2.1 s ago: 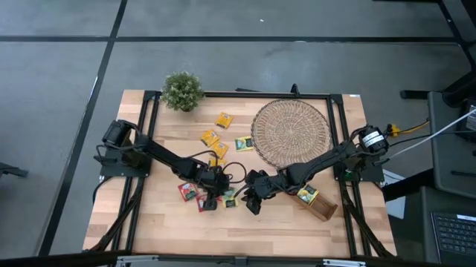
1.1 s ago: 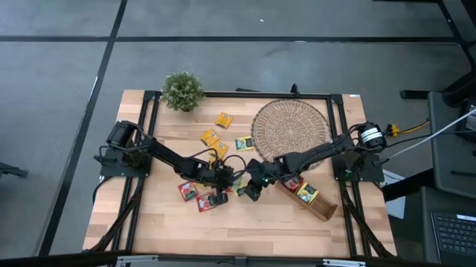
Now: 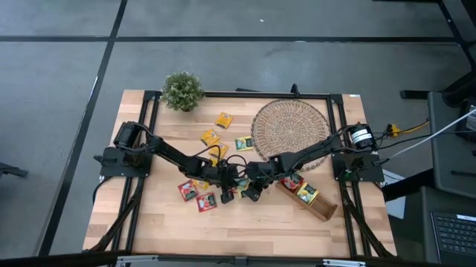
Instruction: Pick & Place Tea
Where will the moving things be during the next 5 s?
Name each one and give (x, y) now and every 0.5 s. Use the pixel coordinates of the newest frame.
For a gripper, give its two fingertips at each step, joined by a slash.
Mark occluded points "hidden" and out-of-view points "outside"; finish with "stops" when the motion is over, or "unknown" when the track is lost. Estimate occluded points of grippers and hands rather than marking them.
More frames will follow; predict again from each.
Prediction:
green tea packet: (242, 188) (241, 188) (238, 184) (233, 177) (232, 175) (226, 168) (219, 159) (214, 156) stops
robot's left gripper: (235, 185)/(235, 185) (231, 181)/(231, 183) (230, 174)/(230, 180) (231, 170)/(230, 178) (229, 171)/(229, 172) (218, 163)/(218, 163) (214, 156)/(214, 157) (207, 154)/(207, 154) stops
robot's right gripper: (249, 193)/(251, 190) (251, 193)/(251, 193) (247, 186)/(247, 186) (240, 180)/(240, 180) (240, 178)/(240, 178) (252, 168)/(254, 163) (249, 164)/(252, 156) (231, 161)/(233, 153) (225, 159)/(227, 150) (223, 158)/(225, 150) (221, 164)/(222, 156)

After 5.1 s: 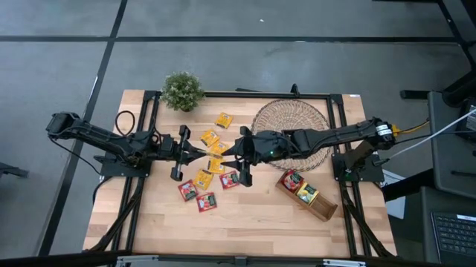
green tea packet: (213, 155) (209, 151) (213, 154) (222, 160) (264, 174) (299, 190) (306, 194) stops
robot's left gripper: (206, 153)/(206, 154) (203, 150)/(202, 151) (202, 149)/(202, 150) (207, 154)/(204, 161) (208, 162)/(205, 169) (208, 163)/(206, 170) (209, 162)/(206, 170) (209, 162)/(206, 169) (209, 158)/(207, 165) stops
robot's right gripper: (221, 164)/(221, 156) (216, 158)/(217, 151) (216, 155)/(216, 154) (230, 165)/(230, 165) (278, 176)/(278, 176) (297, 189)/(297, 189) (312, 193)/(312, 193) (318, 197)/(318, 197) (314, 193)/(315, 193) (314, 194)/(315, 193) (313, 198)/(319, 192)

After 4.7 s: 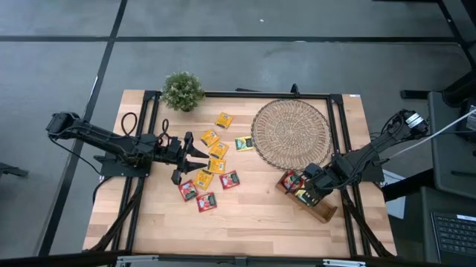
robot's left gripper: (209, 158)/(208, 165) (210, 156)/(208, 163) (210, 155)/(208, 162) (210, 155)/(208, 162) (210, 153)/(210, 159) (217, 159)/(217, 165) (214, 157)/(214, 164) (214, 164)/(214, 164) (214, 171)/(214, 171) (221, 171)/(221, 171) (221, 172)/(221, 172)
robot's right gripper: (314, 195)/(317, 192) (308, 198)/(315, 192) (258, 174)/(258, 166) (257, 159)/(255, 146) (245, 163)/(246, 152) (236, 167)/(238, 157) (237, 167)/(239, 158) stops

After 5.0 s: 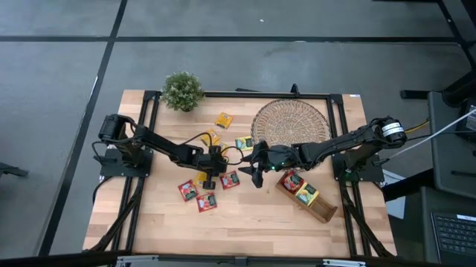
red tea packet: (229, 179) (229, 179) (229, 179) (230, 179) (232, 178) (234, 176) (237, 175) (238, 175) (238, 175) hidden hidden
robot's left gripper: (221, 172)/(221, 172) (219, 173)/(219, 173) (221, 177)/(221, 177) (221, 179)/(221, 180) (225, 180)/(225, 180) (227, 178)/(227, 178) (229, 178)/(229, 178) (229, 179)/(229, 179) (229, 179)/(229, 179) (221, 175)/(221, 176) (219, 170)/(219, 172)
robot's right gripper: (239, 169)/(241, 160) (239, 169)/(242, 162) (237, 173)/(240, 167) (237, 182)/(239, 174) (241, 181)/(246, 176) (243, 176)/(248, 171) (245, 176)/(250, 171) (244, 176)/(248, 172) (245, 175)/(245, 175) (252, 181)/(252, 181) (279, 191)/(279, 191)

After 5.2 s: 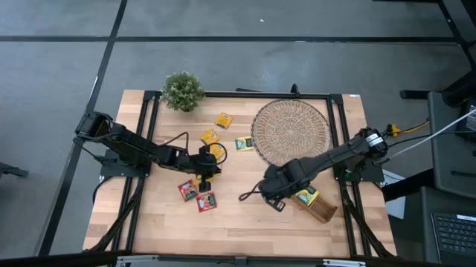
red tea packet: (206, 202) (206, 202) (206, 202) (206, 202) (206, 202) (206, 202) (206, 202) (206, 202) (208, 202) (212, 203) (216, 202)
robot's left gripper: (221, 171)/(221, 172) (222, 171)/(222, 173) (223, 171)/(223, 172) (223, 170)/(223, 172) (212, 174)/(212, 175) (204, 185)/(204, 185) (202, 191)/(202, 191) (201, 194)/(201, 194) (199, 200)/(199, 200) (201, 201)/(201, 201) (207, 201)/(207, 201)
robot's right gripper: (286, 189)/(286, 189) (293, 183)/(294, 183) (295, 181)/(295, 181) (292, 181)/(297, 178) (265, 178)/(270, 174) (246, 182)/(250, 177) (238, 186)/(241, 181) (231, 189)/(234, 184) (224, 199)/(226, 194) (224, 204)/(227, 199) (232, 206)/(236, 203)

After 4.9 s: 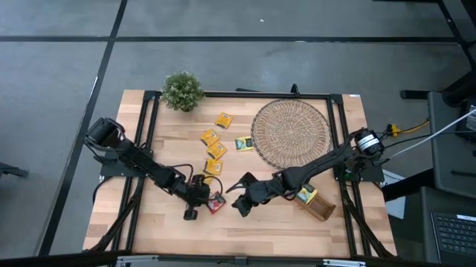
red tea packet: (215, 202) (219, 198) (220, 195) (222, 191) (225, 190) (227, 189) (229, 189) (230, 189) (230, 190) hidden hidden
robot's left gripper: (205, 202)/(205, 202) (210, 199)/(210, 199) (213, 196)/(213, 196) (215, 193)/(215, 193) (218, 191)/(218, 191) (220, 193)/(220, 193) (223, 190)/(223, 190) (221, 192)/(221, 193) (211, 186)/(211, 188) (212, 182)/(212, 184) (215, 179)/(215, 182)
robot's right gripper: (232, 206)/(236, 202) (232, 203)/(236, 200) (231, 196)/(235, 193) (231, 189)/(235, 186) (233, 185)/(237, 183) (235, 188)/(239, 186) (236, 188)/(238, 187) (236, 187)/(236, 187) (229, 188)/(229, 188) (249, 191)/(249, 191) (287, 188)/(287, 188)

